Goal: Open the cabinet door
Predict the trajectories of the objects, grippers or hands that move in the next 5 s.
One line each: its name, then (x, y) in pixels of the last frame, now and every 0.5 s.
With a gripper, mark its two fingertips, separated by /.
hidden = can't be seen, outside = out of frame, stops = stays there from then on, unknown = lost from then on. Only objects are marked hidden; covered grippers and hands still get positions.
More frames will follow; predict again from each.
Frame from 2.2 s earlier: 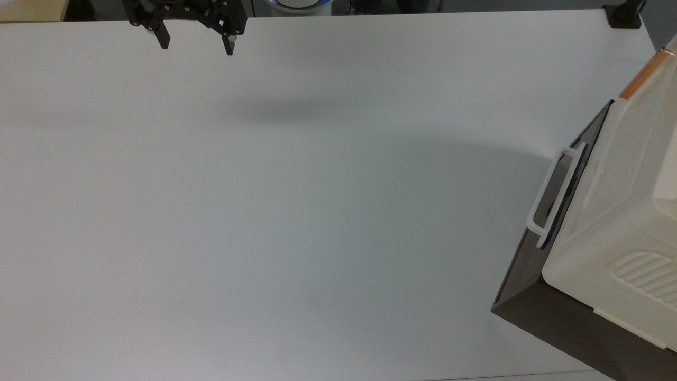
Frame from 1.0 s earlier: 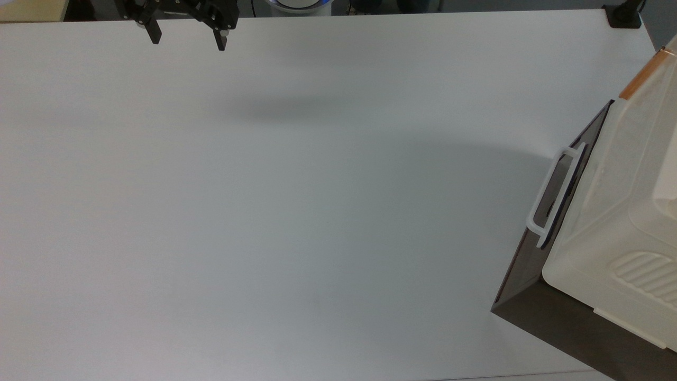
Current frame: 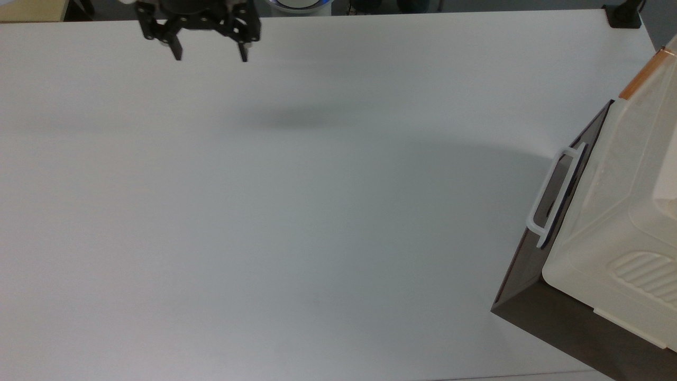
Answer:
gripper: (184, 57)/(244, 58) (288, 73)/(346, 59) (405, 79)/(458, 54) (518, 42)/(562, 11) (593, 48)/(627, 16) (619, 76)/(648, 48) (623, 84)/(650, 59) (632, 81)/(646, 69) (635, 79)/(640, 74) (626, 75)/(631, 71) (571, 74)/(583, 63)

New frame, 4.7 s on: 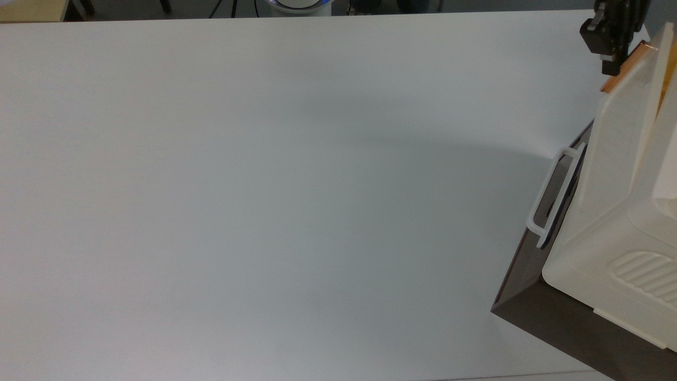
cream cabinet door with orange handle: (613, 143) (611, 141) (608, 139) (607, 138) (606, 138) (605, 137) (604, 137) (603, 136) (588, 135) (542, 147) (501, 180)
gripper: (614, 72)/(619, 67) (532, 78)/(554, 61) (389, 52)/(438, 32) (308, 24)/(368, 12) (428, 26)/(489, 4) (553, 9)/outside (588, 7)/outside (590, 36)/(655, 23) (563, 47)/(629, 41) (448, 73)/(515, 79) (367, 21)/(439, 29)

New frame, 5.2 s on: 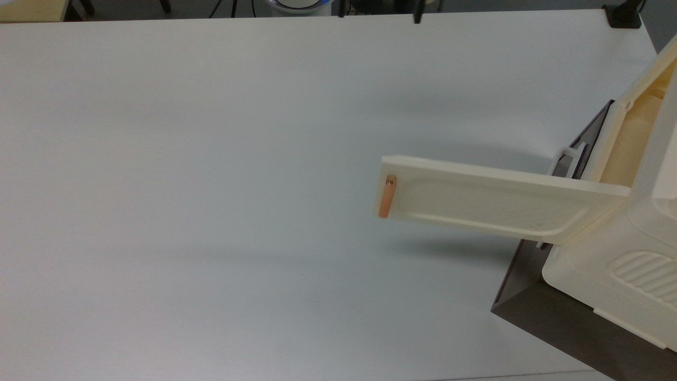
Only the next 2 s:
cream cabinet door with orange handle: (496, 198) (502, 174) (505, 167) stops
gripper: (343, 16)/(411, 21) (318, 18)/(381, 23) (287, 48)/(346, 50) (236, 55)/(294, 61) (187, 19)/(247, 28)

